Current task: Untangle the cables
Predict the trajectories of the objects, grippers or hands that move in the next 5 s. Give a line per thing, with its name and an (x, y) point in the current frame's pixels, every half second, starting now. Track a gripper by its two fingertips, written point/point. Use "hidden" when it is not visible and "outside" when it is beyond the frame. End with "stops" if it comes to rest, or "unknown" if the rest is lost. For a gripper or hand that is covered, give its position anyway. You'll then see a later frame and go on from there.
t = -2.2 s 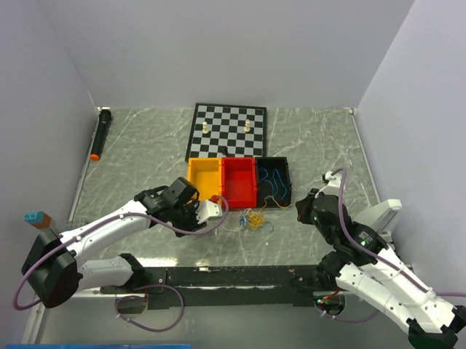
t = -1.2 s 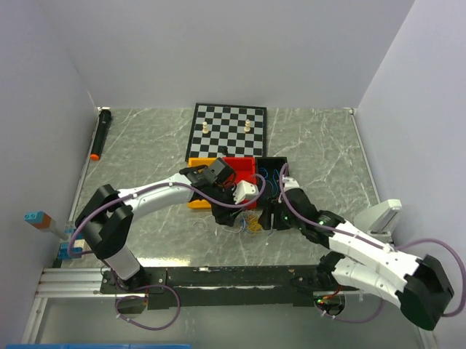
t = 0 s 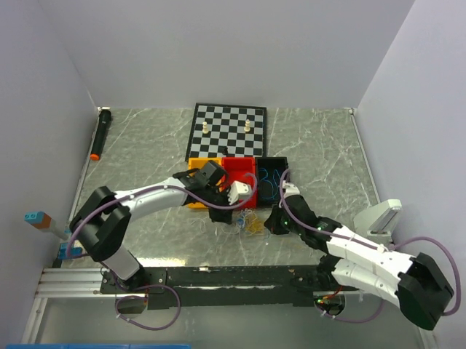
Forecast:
yellow cable: (254, 225) (267, 223) (282, 218) (291, 215) (282, 208) (254, 203) (254, 224) (257, 230) stops
yellow cable: (255, 226) (269, 224) (283, 219) (285, 214) (273, 208) (250, 208) (247, 231) (249, 235) stops
white cable: (237, 222) (249, 216) (267, 214) (279, 216) (271, 214) (240, 209) (236, 229) stops
blue cable: (248, 225) (254, 220) (269, 217) (288, 223) (285, 222) (245, 210) (248, 229) (248, 232) stops
robot's left gripper: (231, 222)/(231, 222) (211, 215)/(211, 215) (180, 219)/(180, 219) (153, 215)/(153, 215) (153, 199)/(157, 205) (195, 193)/(198, 204) (219, 209)/(222, 220) (239, 210)/(242, 221) (247, 215)/(250, 227) (249, 221)/(250, 227) (249, 213)/(253, 221)
robot's right gripper: (266, 224)/(266, 224) (281, 224)/(281, 224) (294, 212)/(294, 212) (308, 203)/(308, 203) (291, 211)/(291, 211) (258, 196)/(258, 196) (259, 224)/(259, 224) (263, 231)/(263, 231) (263, 232)/(263, 232) (264, 233)/(264, 233) (263, 236)/(263, 236)

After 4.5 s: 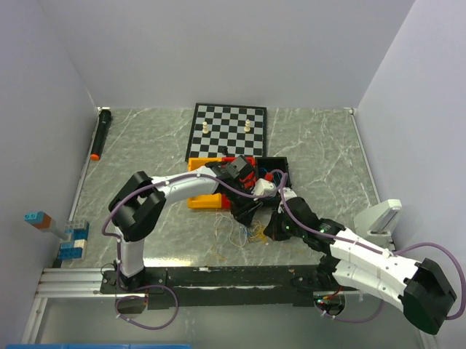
white cable: (234, 231) (234, 231) (233, 231) (232, 231) (232, 231) (232, 231) (232, 231) (232, 231) (232, 231) (231, 227) (227, 219)
blue cable: (246, 233) (247, 233) (246, 233) (246, 234) (246, 234) (246, 234) (246, 234) (246, 234) (246, 234) (244, 231) (239, 226)
robot's left gripper: (249, 221)/(250, 227) (249, 213)/(253, 221) (245, 220)/(249, 227) (246, 223)/(249, 229) (246, 224)/(249, 229) (248, 220)/(252, 226) (248, 222)/(250, 225) (245, 220)/(249, 225) (244, 224)/(245, 226) (245, 221)/(245, 221) (228, 205)/(228, 205)
robot's right gripper: (264, 233)/(264, 233) (263, 236)/(263, 236) (262, 237)/(262, 237) (259, 241)/(259, 241) (259, 240)/(259, 240) (258, 242)/(258, 242) (258, 242)/(258, 242) (258, 242)/(258, 242) (258, 242)/(258, 242) (258, 242)/(258, 242) (261, 239)/(261, 239)

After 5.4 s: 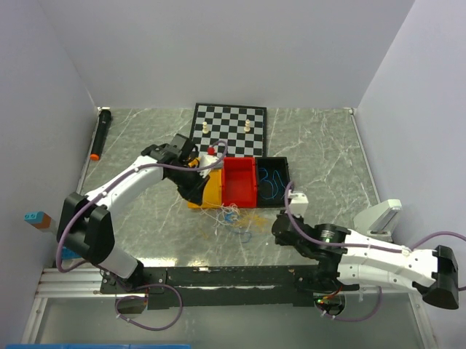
yellow cable: (251, 220) (248, 214) (254, 205) (281, 193) (354, 175) (306, 181) (260, 186) (242, 195) (237, 203) (236, 204) (236, 198)
yellow cable: (252, 223) (266, 216) (293, 204) (328, 192) (365, 185) (308, 191) (263, 186) (244, 200) (236, 212) (236, 215) (240, 215)
white cable: (222, 214) (208, 210) (201, 212) (193, 216) (185, 225) (183, 222) stops
blue cable: (236, 225) (211, 217) (202, 218) (192, 220) (178, 231) (177, 237) stops
robot's left gripper: (201, 204)/(201, 204) (169, 199)/(169, 199) (155, 206)/(155, 206) (143, 216)/(143, 216) (138, 218)/(138, 218) (161, 183)/(170, 194) (198, 166)/(204, 184) (225, 171)/(226, 192) (227, 166)/(231, 189) (232, 180)/(231, 199) (231, 189)/(231, 189)
robot's right gripper: (276, 230)/(276, 230) (304, 223)/(304, 223) (311, 208)/(311, 208) (357, 181)/(357, 181) (400, 176)/(400, 176) (333, 168)/(333, 168) (275, 172)/(275, 172) (253, 178)/(253, 178) (247, 186)/(247, 186) (245, 188)/(245, 188) (254, 189)/(254, 189)

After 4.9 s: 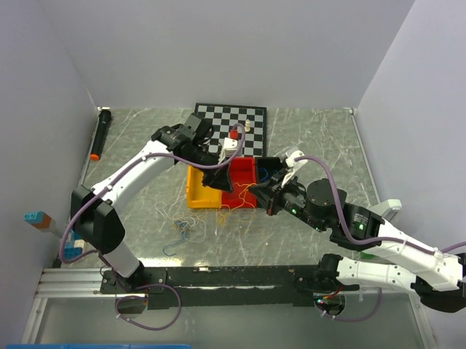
yellow cable: (236, 202) (235, 180) (231, 181) (239, 180) (241, 177) (243, 176) (246, 177) (244, 179) (242, 180) stops
yellow cable: (236, 214) (254, 219) (252, 225) (251, 230) stops
robot's left gripper: (233, 191)/(233, 191) (218, 168)/(218, 168) (216, 159)/(216, 159) (230, 163)/(230, 163) (234, 157)/(234, 157) (239, 158)/(239, 158) (239, 163)/(241, 165) (227, 159)/(240, 174) (202, 146)/(216, 158) (198, 154)/(210, 167) (193, 156)/(206, 168)
robot's right gripper: (249, 187)/(249, 187) (276, 196)/(278, 195) (262, 211)/(274, 204) (266, 214)/(281, 211) (267, 204)/(282, 202) (268, 191)/(283, 191) (267, 188)/(281, 187) (264, 181)/(279, 182) (251, 163)/(267, 163) (240, 151)/(254, 150) (246, 153)/(246, 153)

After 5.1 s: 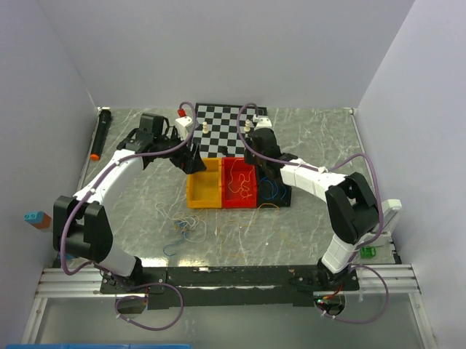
yellow cable: (240, 182) (240, 193) (241, 192) (240, 189) (238, 185) stops
yellow cable: (251, 230) (251, 230) (251, 230) (251, 234) (251, 234) (251, 234) (251, 234) (242, 228) (237, 209) (238, 191) (235, 170)
robot's right gripper: (245, 153)/(245, 153) (228, 172)/(228, 172) (233, 172)/(236, 172) (223, 166)/(241, 164) (236, 186)/(254, 181) (241, 228)/(260, 220) (239, 225)/(254, 218) (245, 218)/(245, 218) (235, 173)/(235, 173) (230, 156)/(230, 156) (233, 133)/(233, 133)

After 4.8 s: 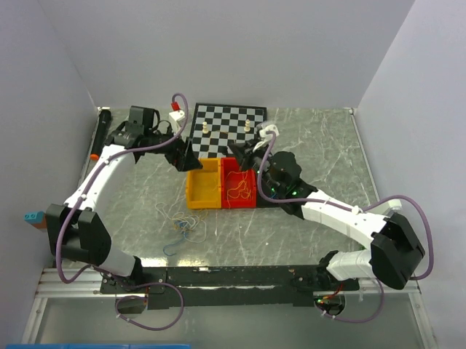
yellow cable: (239, 185) (233, 161) (234, 167) (236, 162) (236, 167) (232, 168) (233, 164) (243, 143) (249, 114) (242, 135) (242, 152)
robot's left gripper: (192, 153)/(202, 166) (204, 143)/(210, 159) (235, 155)/(236, 173) (237, 164)/(237, 164) (234, 168)/(234, 168) (238, 167)/(238, 167) (230, 160)/(233, 177) (209, 178)/(217, 195) (183, 156)/(197, 170) (169, 144)/(185, 155) (170, 143)/(185, 155)
robot's right gripper: (230, 144)/(230, 144) (227, 132)/(227, 132) (223, 129)/(223, 129) (229, 134)/(229, 134) (252, 153)/(252, 153) (235, 174)/(235, 174) (247, 161)/(247, 161) (261, 124)/(261, 124) (265, 97)/(265, 97) (246, 121)/(246, 121) (251, 135)/(251, 135)

